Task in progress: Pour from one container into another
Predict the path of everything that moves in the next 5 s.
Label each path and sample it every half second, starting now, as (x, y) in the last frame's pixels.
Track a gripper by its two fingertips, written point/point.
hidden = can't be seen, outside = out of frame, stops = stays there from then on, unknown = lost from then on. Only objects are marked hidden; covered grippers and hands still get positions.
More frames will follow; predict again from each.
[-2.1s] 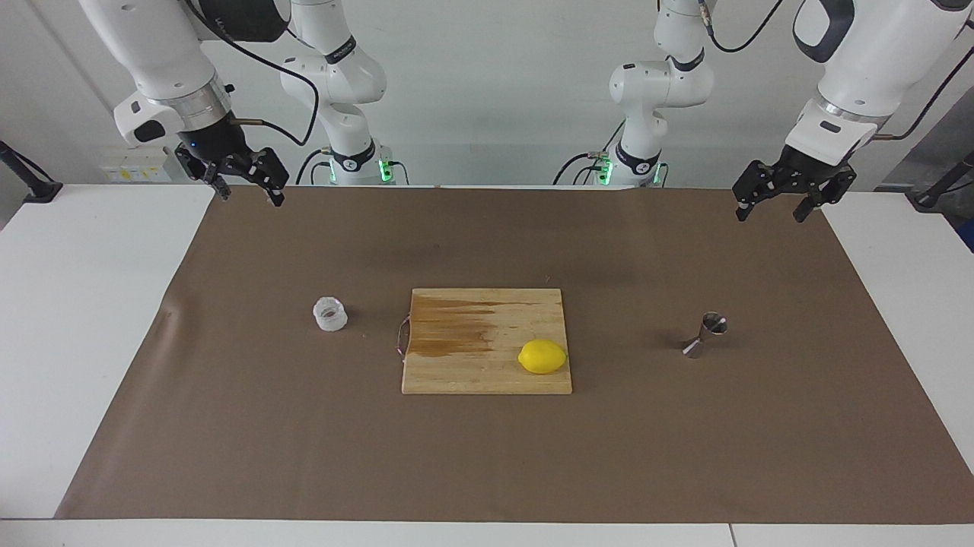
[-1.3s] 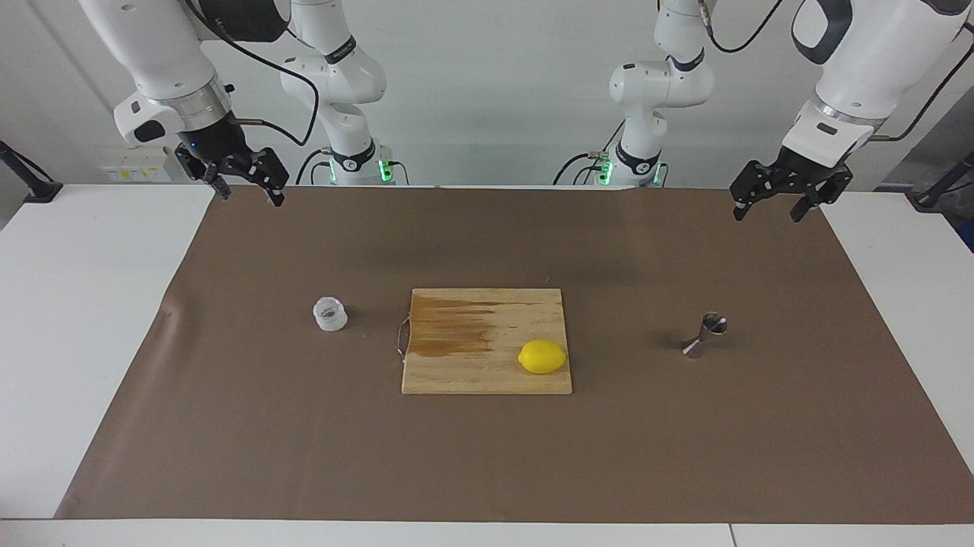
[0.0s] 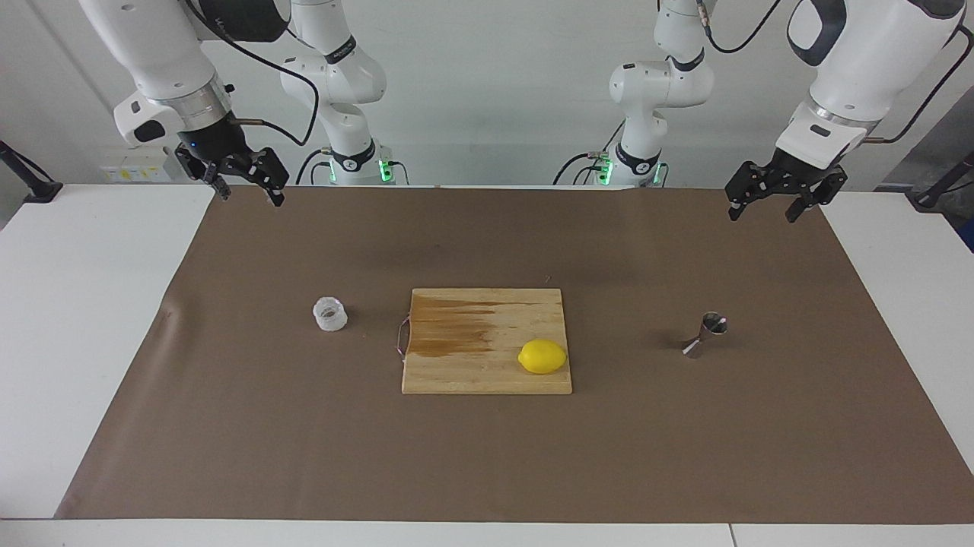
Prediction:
robot's left gripper: (737, 216)/(789, 217) (738, 228)/(791, 229) (728, 268)/(766, 266) (715, 275)/(735, 261) (720, 303)/(728, 275) (733, 332)/(729, 296) (725, 334)/(721, 297) (719, 330)/(717, 294) (712, 335)/(711, 298) stops

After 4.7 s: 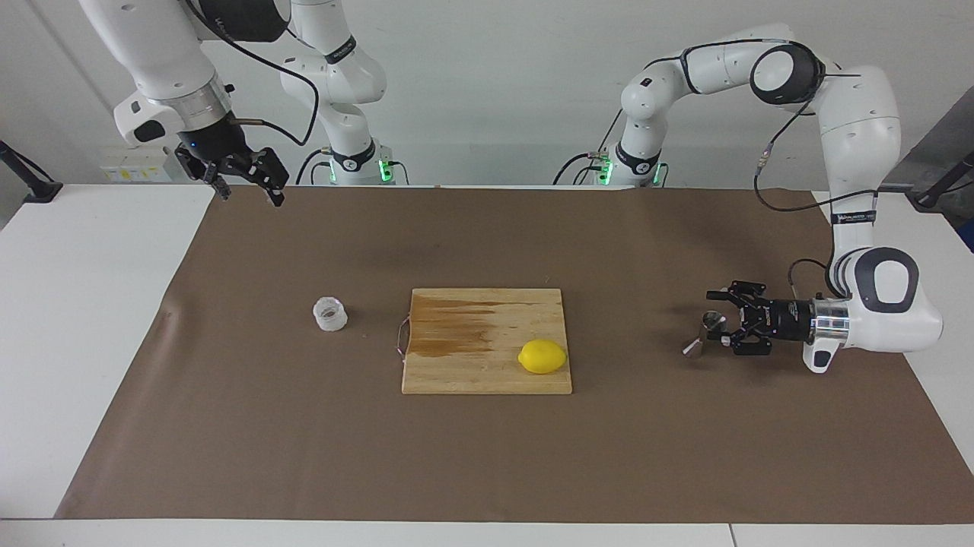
metal jigger: (705, 336) (705, 335) (705, 334) (704, 332) (702, 330) (698, 328) (673, 320) (623, 316) (562, 319) (504, 319) (468, 321)
robot's left gripper: (708, 336)/(707, 300) (706, 335)/(705, 301) (709, 334)/(708, 301) (705, 329)/(704, 304) (702, 326)/(702, 307) (697, 323)/(697, 304) (682, 310)/(682, 290) (624, 309)/(625, 287) (554, 317)/(555, 293) (498, 321)/(498, 296) (453, 327)/(449, 302)

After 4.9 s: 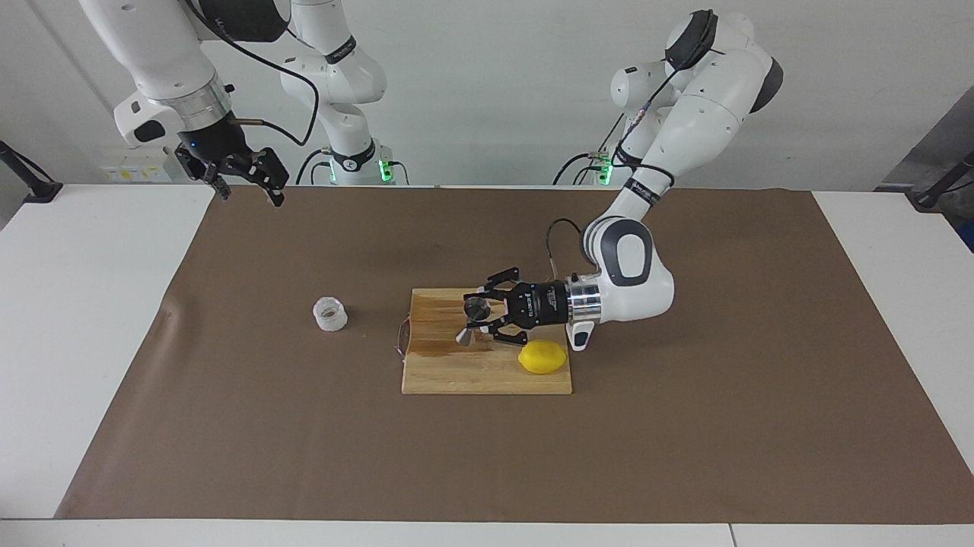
metal jigger: (472, 322) (455, 319) (446, 318) stops
robot's left gripper: (461, 328)/(457, 303) (439, 324)/(434, 301) (440, 327)/(435, 305) (439, 326)/(434, 304) (444, 333)/(436, 300) (449, 337)/(439, 295) (445, 327)/(436, 285) (459, 314)/(454, 272) (499, 316)/(496, 281) (524, 319)/(536, 298) (541, 315)/(572, 303)

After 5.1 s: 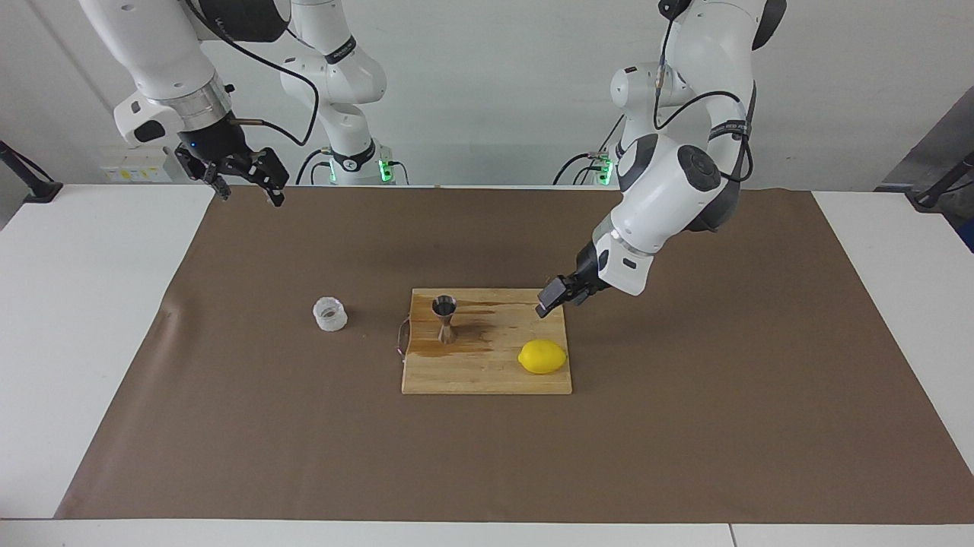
robot's left gripper: (547, 311)/(581, 301) (590, 271)/(635, 264) (669, 236)/(719, 231) (702, 239)/(753, 238) (725, 233)/(776, 231) (728, 222)/(780, 220) stops
robot's right gripper: (228, 196)/(278, 202) (229, 196)/(278, 202) (231, 191)/(281, 195) (243, 238)/(291, 218) (250, 281)/(281, 246) (275, 319)/(296, 281) (305, 336)/(319, 299) (322, 337)/(333, 300) (329, 336)/(338, 300) (337, 329)/(342, 309) (352, 329)/(357, 309)

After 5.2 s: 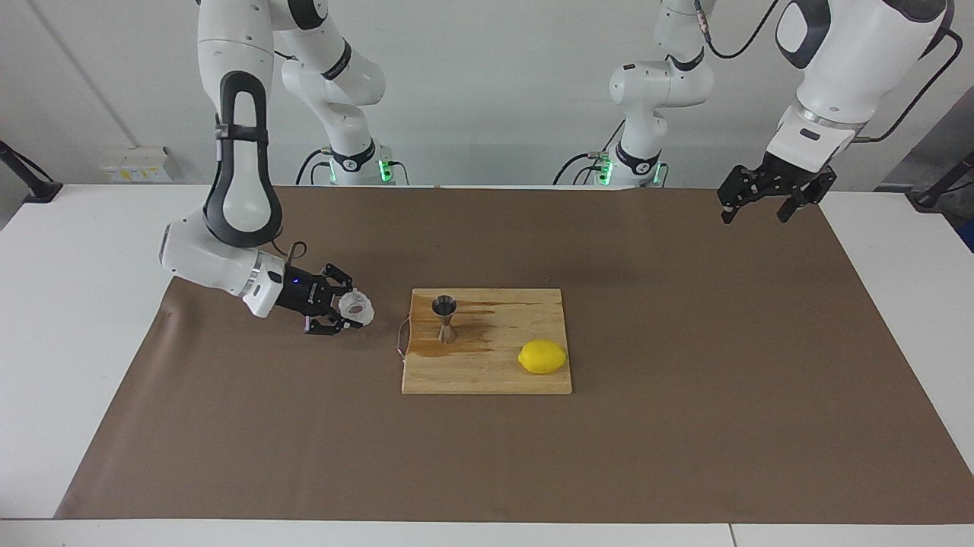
small translucent white cup: (356, 308) (374, 291) (398, 293) (410, 295) (420, 292) (426, 290) (426, 290) (422, 290) stops
robot's right gripper: (364, 323)/(369, 301) (378, 310)/(386, 287) (400, 315)/(408, 293) (407, 313)/(414, 292) (412, 311)/(419, 291) (418, 309)/(423, 290) (416, 310)/(421, 291) (422, 307)/(425, 289) (416, 308)/(420, 290) stops

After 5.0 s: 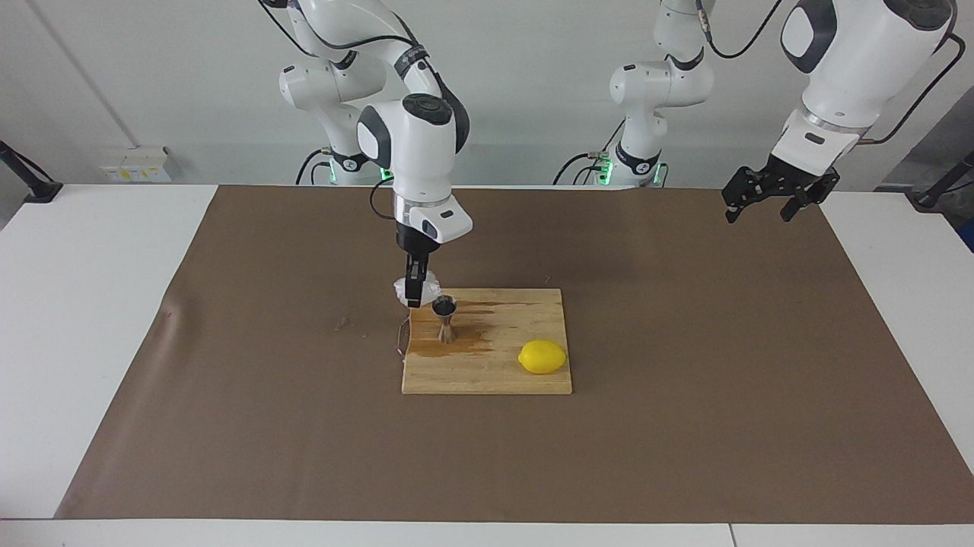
small translucent white cup: (417, 289) (416, 289) (420, 289) (420, 290) (380, 300) (346, 311) (335, 324) stops
robot's right gripper: (413, 306)/(416, 289) (412, 306)/(415, 289) (416, 306)/(421, 288) (410, 311)/(415, 292) (377, 321)/(384, 301) (343, 328)/(351, 309) (341, 343)/(348, 324) (333, 345)/(343, 317) (317, 328)/(333, 290) (302, 308)/(331, 274) (280, 290)/(322, 274)

